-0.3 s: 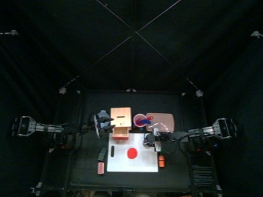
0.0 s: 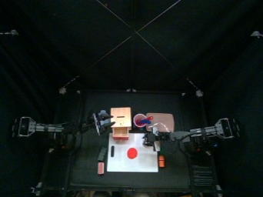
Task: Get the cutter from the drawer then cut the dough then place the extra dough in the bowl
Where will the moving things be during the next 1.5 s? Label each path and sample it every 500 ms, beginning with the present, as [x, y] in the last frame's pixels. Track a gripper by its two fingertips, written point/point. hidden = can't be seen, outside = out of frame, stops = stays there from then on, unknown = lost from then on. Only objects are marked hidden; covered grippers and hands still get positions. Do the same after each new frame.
left gripper: [115, 123]/[113, 116] [118, 111]/[116, 107] [120, 105]/[120, 103] [120, 106]/[123, 105]
right gripper: [142, 138]/[143, 144] [138, 143]/[138, 145] [132, 149]/[133, 150] [126, 152]/[127, 154]

